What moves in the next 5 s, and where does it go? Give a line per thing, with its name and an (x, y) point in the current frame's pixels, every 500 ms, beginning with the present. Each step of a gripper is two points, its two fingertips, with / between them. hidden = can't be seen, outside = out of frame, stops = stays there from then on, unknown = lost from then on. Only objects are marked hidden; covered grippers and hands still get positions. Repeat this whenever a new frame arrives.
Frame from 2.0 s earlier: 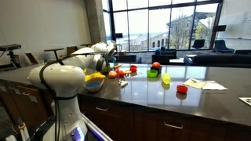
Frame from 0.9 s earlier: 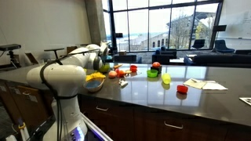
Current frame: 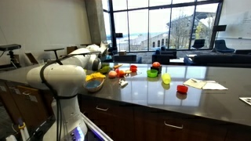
gripper: (103, 61)/(101, 62) (104, 61)/(101, 62) (106, 62)/(100, 63) (106, 61)/(99, 61) (103, 60)/(96, 61) (101, 63)/(95, 62) (99, 65)/(96, 64) (98, 65)/(96, 65) (102, 64)/(98, 64) (105, 64)/(99, 64) (101, 62)/(95, 62)

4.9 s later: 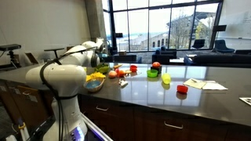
gripper: (103, 63)/(96, 63) (101, 60)/(94, 61) (105, 59)/(99, 61) (107, 60)/(100, 61) (108, 62)/(101, 63) (107, 63)/(100, 63) (106, 64)/(101, 64) (105, 64)/(104, 64) (104, 64)/(100, 64) (101, 64)/(95, 64) (101, 61)/(95, 63)

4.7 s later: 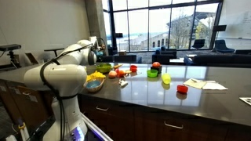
gripper: (101, 62)/(95, 64) (100, 61)/(94, 62) (94, 62)/(88, 63) (96, 62)/(90, 63) (97, 63)/(91, 64) (97, 63)/(92, 64) (98, 63)/(92, 64) (99, 64)/(93, 65) (98, 65)/(95, 66) (96, 66)/(96, 66) (97, 65)/(96, 65)

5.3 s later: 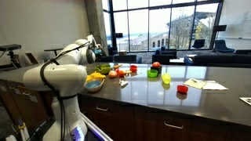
black ladle: (99, 61) (105, 59) (108, 59) (106, 60) (103, 60) (101, 59) (100, 58) (101, 59) (101, 57) (102, 56) (104, 55)
gripper: (100, 62)/(99, 62) (106, 57)/(106, 57) (109, 56)/(109, 56) (107, 55)/(107, 55) (103, 55)/(102, 55) (102, 53)/(102, 53) (103, 53)/(103, 53) (104, 55)/(104, 55) (105, 53)/(105, 53) (104, 45)/(104, 45) (111, 44)/(111, 44)

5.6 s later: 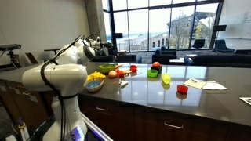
black ladle: (107, 54) (108, 56) (109, 57) (106, 56) (104, 55) (104, 57) (106, 59) (109, 60) (112, 61) stops
gripper: (115, 46)/(115, 46) (110, 46)/(110, 46) (107, 48)/(107, 48) (105, 51)/(105, 51) (105, 50)/(104, 50) (107, 52)/(107, 52) (110, 54)/(110, 54) (113, 55)/(113, 55) (116, 60)/(116, 60) (114, 59)/(114, 59) (111, 59)/(111, 59)

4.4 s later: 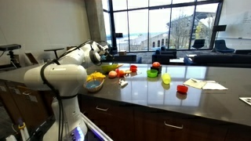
black ladle: (112, 61) (112, 61) (111, 61) (110, 60) (110, 61) (110, 62) (110, 61) (109, 59) (109, 57) (112, 55) (113, 56)
gripper: (115, 60)/(115, 60) (111, 59)/(111, 59) (112, 59)/(111, 59) (112, 59)/(112, 59) (113, 59)/(113, 59) (114, 59)/(114, 59) (113, 57)/(113, 57) (112, 55)/(112, 55) (111, 52)/(111, 53) (113, 49)/(113, 50) (113, 52)/(113, 52)

